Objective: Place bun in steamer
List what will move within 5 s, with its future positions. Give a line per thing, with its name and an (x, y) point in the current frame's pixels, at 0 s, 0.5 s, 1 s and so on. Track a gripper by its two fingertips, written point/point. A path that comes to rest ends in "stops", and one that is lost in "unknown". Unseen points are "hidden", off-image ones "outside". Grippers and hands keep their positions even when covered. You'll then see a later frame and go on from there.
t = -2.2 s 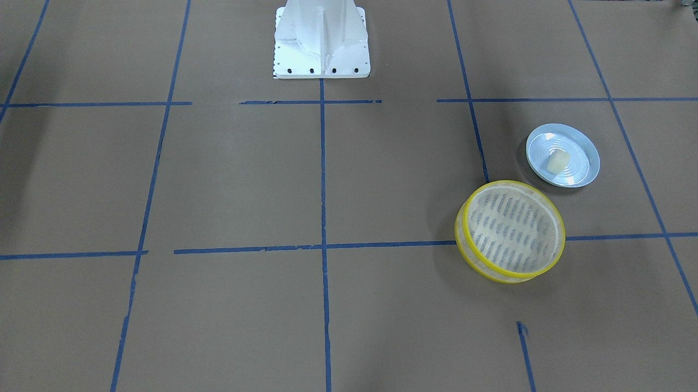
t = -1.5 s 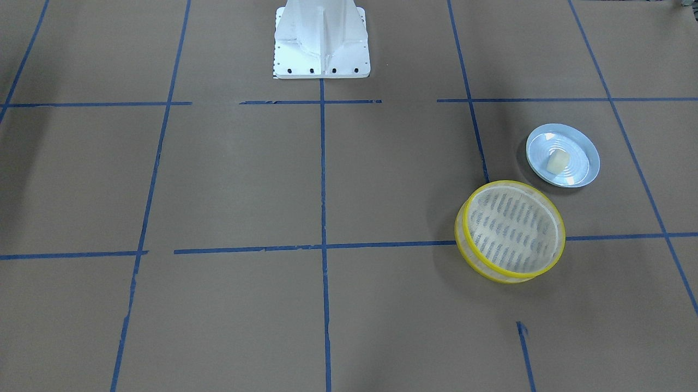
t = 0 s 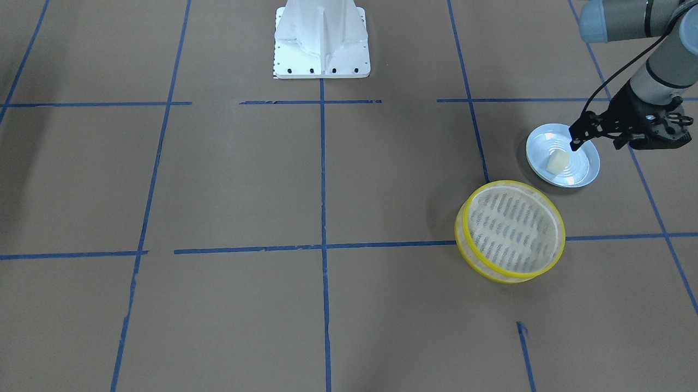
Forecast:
robot's left gripper: (607, 150)/(566, 151) (588, 155)/(550, 157) (588, 162)/(552, 163) (586, 163)/(550, 163) (584, 162)/(549, 162) (584, 163)/(548, 161) (581, 163)/(549, 162) (576, 161)/(546, 160) (572, 161)/(545, 160) (567, 161)/(549, 160) (562, 161)/(553, 160)

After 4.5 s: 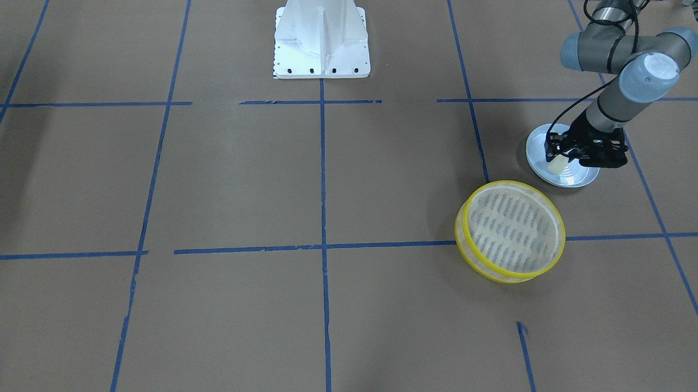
small white bun: (557, 163) (559, 160) (570, 156) (599, 149) (598, 153) (561, 172) (520, 198) (508, 214) (506, 222) stops
robot's left gripper: (567, 161)/(549, 160) (562, 161)/(553, 160) (564, 148)/(555, 147) (599, 137)/(589, 137) (612, 143)/(600, 144) (544, 171)/(533, 171) (500, 201)/(490, 201) (509, 215)/(499, 215) (514, 221)/(501, 221) (533, 221)/(492, 220) (585, 203)/(539, 201)

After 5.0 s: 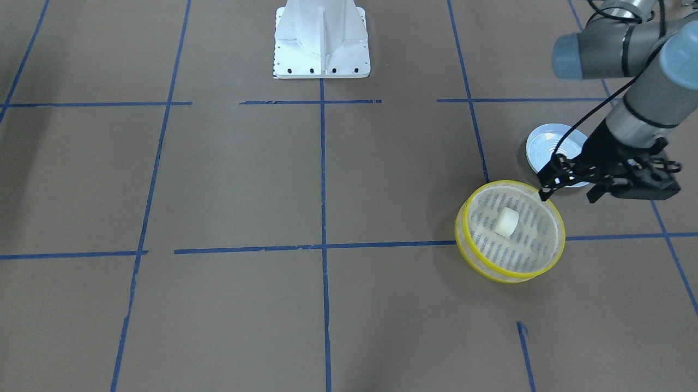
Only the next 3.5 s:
robot's left gripper: (590, 202)/(544, 200) outside/(658, 178) outside outside outside stops

